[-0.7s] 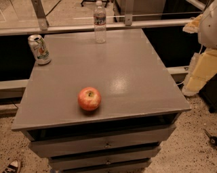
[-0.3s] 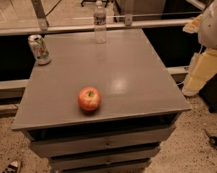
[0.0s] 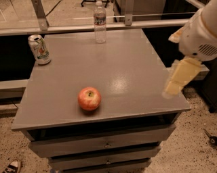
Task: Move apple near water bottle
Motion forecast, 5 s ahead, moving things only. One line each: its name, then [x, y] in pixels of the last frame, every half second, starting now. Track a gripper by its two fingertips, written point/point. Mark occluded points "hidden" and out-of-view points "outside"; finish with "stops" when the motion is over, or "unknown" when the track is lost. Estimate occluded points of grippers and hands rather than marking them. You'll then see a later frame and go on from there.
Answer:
red apple: [90, 99] [90, 99] [90, 99] [90, 99] [90, 99] [92, 96] [99, 88] [104, 81] [106, 75] [113, 59] [116, 44]
robot gripper with yellow fingers: [167, 96]/[170, 39] [134, 102]/[142, 53] [105, 107]/[118, 63] [95, 112]/[110, 68] [88, 114]/[101, 76] [86, 112]/[97, 81] [94, 102]/[103, 76] [100, 93]/[107, 70] [102, 87]/[109, 64] [108, 71]/[115, 50] [112, 54]/[119, 36]

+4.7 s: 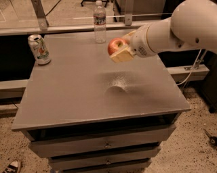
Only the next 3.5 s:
red apple: [118, 48] [116, 42] [113, 37] [111, 34] [111, 36] [110, 38] stops
robot gripper with yellow fingers: [113, 59]/[120, 39] [111, 52]/[118, 35] [109, 45]/[115, 31] [107, 41]/[113, 29] [106, 43]/[112, 31] [105, 44]/[112, 32] [103, 47]/[115, 28] [106, 47]/[119, 27]

